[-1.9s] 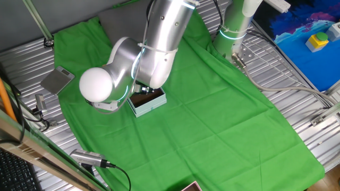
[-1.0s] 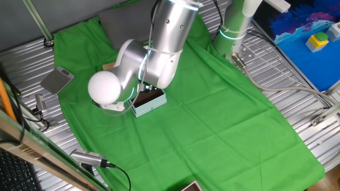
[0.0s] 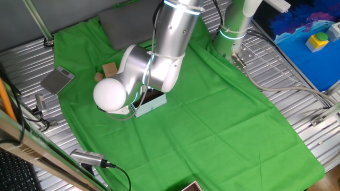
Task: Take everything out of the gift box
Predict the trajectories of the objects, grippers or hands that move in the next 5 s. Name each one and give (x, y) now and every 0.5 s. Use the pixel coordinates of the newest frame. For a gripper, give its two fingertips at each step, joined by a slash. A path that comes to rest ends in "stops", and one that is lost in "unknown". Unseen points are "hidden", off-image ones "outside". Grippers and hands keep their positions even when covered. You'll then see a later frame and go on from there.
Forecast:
gripper: (152, 84)/(140, 83) (153, 83)/(141, 83) (153, 83)/(141, 82) (154, 83)/(142, 82) (152, 83)/(144, 82) (148, 83)/(148, 83) (148, 83)/(148, 83) stops

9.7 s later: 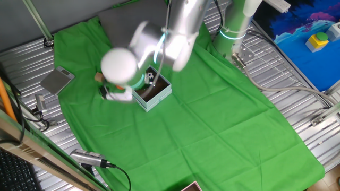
light blue gift box: (149, 88) (149, 88) (147, 89) (146, 90) (144, 91) stops
small soccer ball: (150, 76) (150, 76) (147, 78) (143, 81) (136, 86) (129, 91) stops
gripper: (144, 86)/(144, 86) (143, 89)/(143, 89) (141, 95)/(141, 95) (133, 97)/(133, 97) (133, 91)/(133, 91) (140, 90)/(140, 90) (143, 91)/(143, 91) (144, 91)/(144, 91) (144, 90)/(144, 90) (145, 89)/(145, 89) (146, 87)/(146, 87)

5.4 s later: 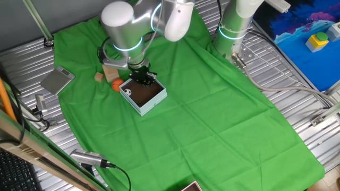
gripper: (147, 86)/(147, 86) (147, 86)/(147, 86) (147, 86)/(147, 86) (147, 87)/(147, 87) (147, 79)/(147, 79) (145, 77)/(145, 77) (145, 76)/(145, 76) (145, 76)/(145, 76) (145, 76)/(145, 76) (134, 74)/(134, 74) (112, 78)/(112, 78)

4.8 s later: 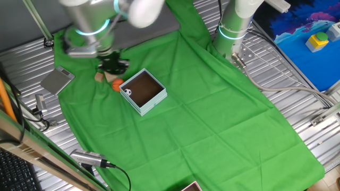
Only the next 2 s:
gripper: (124, 76)/(124, 76) (106, 81)/(106, 81) stops

